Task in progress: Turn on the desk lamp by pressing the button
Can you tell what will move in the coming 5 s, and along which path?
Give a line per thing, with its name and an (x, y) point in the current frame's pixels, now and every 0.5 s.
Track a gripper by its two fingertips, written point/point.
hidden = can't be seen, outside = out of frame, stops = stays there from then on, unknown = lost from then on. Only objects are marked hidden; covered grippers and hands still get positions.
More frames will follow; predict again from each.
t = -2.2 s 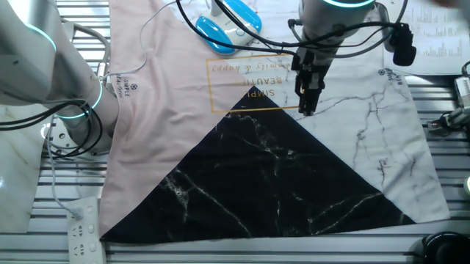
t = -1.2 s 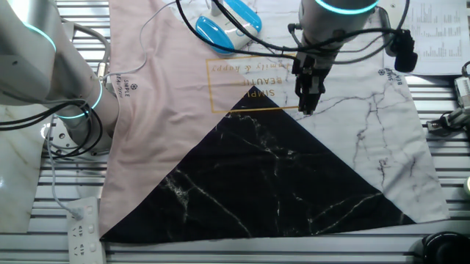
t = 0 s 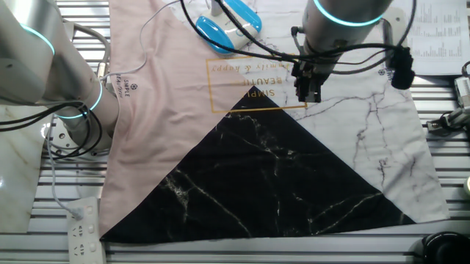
gripper: (299, 92)/(299, 92) (300, 92)/(300, 92) (300, 92)/(300, 92) (304, 105)/(304, 105) (323, 136)/(323, 136) (327, 143)/(327, 143) (325, 124)/(325, 124) (326, 111)/(326, 111) stops

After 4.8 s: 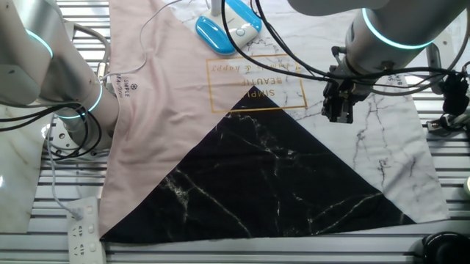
gripper: (325, 112)/(325, 112) (325, 112)/(325, 112) (325, 108)/(325, 108) (321, 88)/(321, 88) (319, 82)/(319, 82) stops

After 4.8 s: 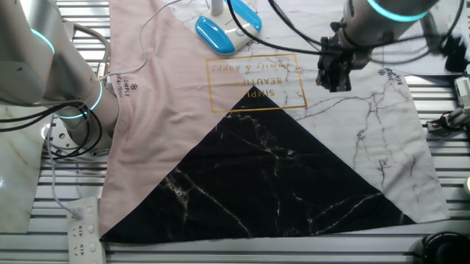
gripper: (319, 82)/(319, 82) (318, 74)/(318, 74) (317, 57)/(317, 57) (309, 45)/(309, 45) (308, 42)/(308, 42) (304, 42)/(304, 42) (303, 42)/(303, 42) (310, 39)/(310, 39) (318, 31)/(318, 31) stops

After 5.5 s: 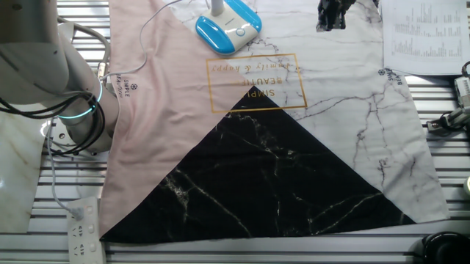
gripper: (318, 30)/(318, 30) (319, 30)/(319, 30) (318, 30)/(318, 30) (317, 29)/(317, 29) (317, 27)/(317, 27) (317, 27)/(317, 27) (317, 29)/(317, 29) (318, 30)/(318, 30) (320, 28)/(320, 28) (322, 19)/(322, 19) (320, 27)/(320, 27)

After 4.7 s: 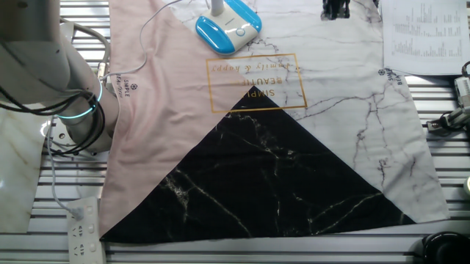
gripper: (322, 20)/(322, 20) (321, 35)/(321, 35) (325, 50)/(325, 50) (321, 52)/(321, 52) (320, 34)/(320, 34) (326, 13)/(326, 13) (327, 10)/(327, 10) (327, 10)/(327, 10) (327, 10)/(327, 10) (327, 10)/(327, 10) (334, 10)/(334, 10)

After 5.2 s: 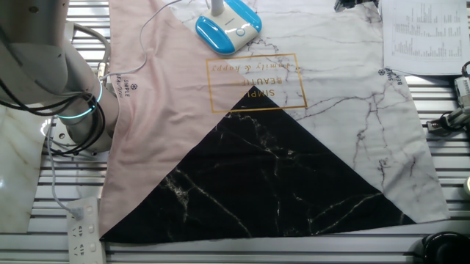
gripper: (337, 10)/(337, 10) (334, 5)/(334, 5) outside outside outside outside outside outside outside (321, 1)/(321, 1) outside

